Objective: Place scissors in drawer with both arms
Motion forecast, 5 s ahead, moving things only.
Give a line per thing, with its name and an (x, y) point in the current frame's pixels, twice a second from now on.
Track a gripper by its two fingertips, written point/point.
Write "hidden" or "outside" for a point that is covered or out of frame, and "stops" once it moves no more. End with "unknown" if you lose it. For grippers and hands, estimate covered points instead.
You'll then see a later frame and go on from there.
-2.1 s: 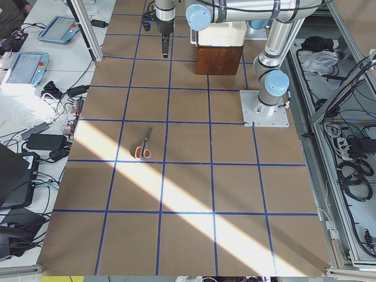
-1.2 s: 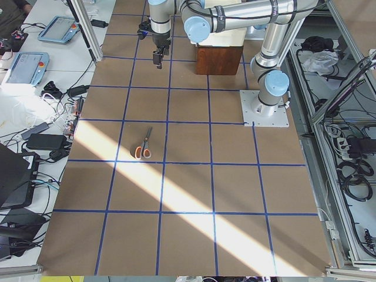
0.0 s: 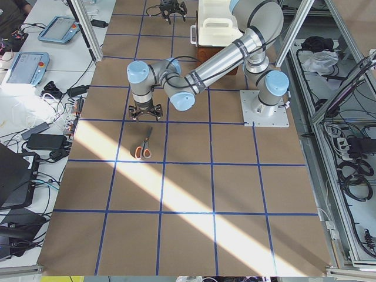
orange-handled scissors: (144, 145) (144, 145) (144, 145) (144, 145) (144, 145) (144, 141) (144, 127) (145, 113) (146, 100) (148, 87) (152, 72)
wooden drawer with white handle: (210, 39) (210, 39) (210, 39) (210, 39) (210, 39) (209, 39) (205, 39) (201, 39) (197, 39) (192, 39) (188, 39)
robot's left gripper: (139, 122)/(156, 121) (138, 134)/(154, 136) (137, 140)/(152, 143) (138, 142)/(152, 144) (141, 143)/(151, 145) (142, 143)/(148, 144) (140, 135)/(145, 136) (142, 119)/(148, 120) (145, 98)/(151, 99) (148, 84)/(154, 85) (152, 71)/(158, 72)
robot's right gripper: (185, 23)/(172, 25) (187, 30)/(175, 34) (190, 32)/(179, 36) (191, 33)/(181, 37) (193, 34)/(183, 39) (194, 36)/(185, 39) (191, 37)/(187, 38) (185, 37)/(183, 39) (179, 39)/(175, 40) (174, 40)/(168, 42) (171, 40)/(164, 42)

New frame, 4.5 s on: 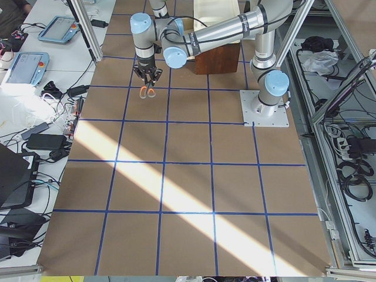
orange-handled scissors: (148, 86) (153, 71) (156, 65) (157, 62) (158, 61) (161, 57) (169, 47) (175, 38) (179, 37) (182, 37) (183, 42)
wooden drawer with white handle: (192, 39) (188, 39) (185, 39) stops
robot's left gripper: (148, 83)/(154, 84) (152, 70)/(158, 71) (155, 63)/(161, 64) (157, 60)/(163, 62) (158, 60)/(163, 61) (159, 59)/(164, 60) (164, 50)/(169, 51) (173, 38)/(179, 39) (179, 35)/(184, 36) (181, 37)/(185, 38) (181, 41)/(186, 41)
robot's right gripper: (173, 40)/(168, 42) (171, 40)/(163, 42) (167, 40)/(158, 42) (165, 39)/(155, 41) (164, 39)/(153, 41) (163, 29)/(149, 29) (166, 2)/outside outside outside outside outside

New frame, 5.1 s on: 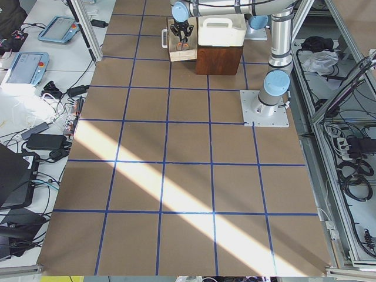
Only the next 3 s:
robot's left gripper: (182, 41)/(187, 42) (183, 41)/(189, 41) (178, 34)/(191, 35) (173, 25)/(185, 22) (166, 29)/(176, 21) (164, 42)/(168, 30) (165, 46)/(167, 33)

